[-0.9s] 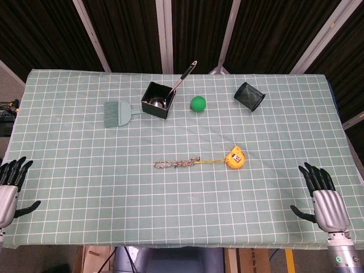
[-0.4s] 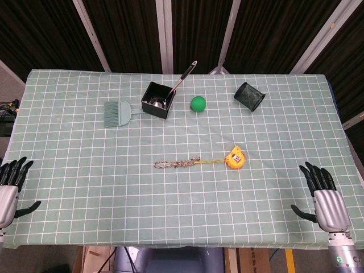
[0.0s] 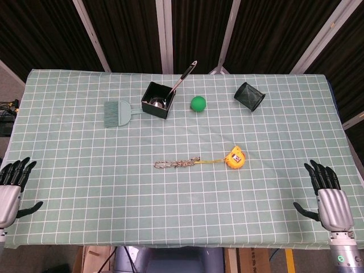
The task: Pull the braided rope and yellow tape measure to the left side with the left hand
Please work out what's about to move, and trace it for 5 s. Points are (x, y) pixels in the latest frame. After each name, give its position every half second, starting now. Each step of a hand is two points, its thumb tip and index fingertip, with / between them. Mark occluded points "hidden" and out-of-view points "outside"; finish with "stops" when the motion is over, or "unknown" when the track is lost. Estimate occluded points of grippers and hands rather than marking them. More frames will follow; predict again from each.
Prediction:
braided rope: (177, 163) (177, 163) (177, 163) (177, 163) (177, 163) (177, 163) (177, 163) (178, 163) (178, 164) (177, 164) (168, 159)
yellow tape measure: (235, 158) (235, 158) (235, 158) (235, 158) (235, 158) (235, 158) (235, 158) (235, 158) (235, 158) (234, 158) (225, 159)
left hand: (42, 202)/(36, 162) (59, 188)/(60, 154) (101, 168)/(107, 145) (133, 168)/(138, 153) (151, 169)/(155, 159) (158, 169)/(161, 163) (160, 169)/(162, 164) (161, 169)/(163, 166) (161, 168)/(162, 166) (159, 166)/(160, 164) (149, 159)/(150, 157)
right hand: (294, 203)/(305, 164) (294, 202)/(306, 163) (296, 201)/(311, 162) (297, 200)/(313, 161) stops

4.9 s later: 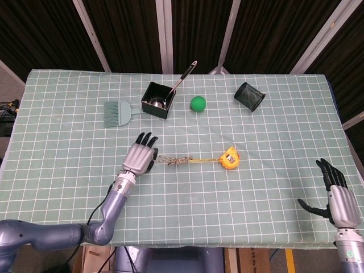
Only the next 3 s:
braided rope: (172, 160) (149, 154) (104, 151) (62, 149) (49, 154) (54, 159) (54, 159)
yellow tape measure: (229, 159) (206, 160) (163, 160) (124, 160) (109, 160) stops
left hand: (154, 161)/(155, 159) (129, 154)/(130, 151) (82, 149)/(83, 147) (39, 146)/(40, 144) (28, 155)/(25, 138) (43, 178)/(35, 137) (53, 193)/(47, 152)
right hand: (299, 200)/(316, 160) (298, 200)/(316, 161) (297, 200)/(315, 161) (297, 200)/(314, 162) (296, 201)/(313, 162) (296, 202)/(310, 163) (296, 204)/(307, 164)

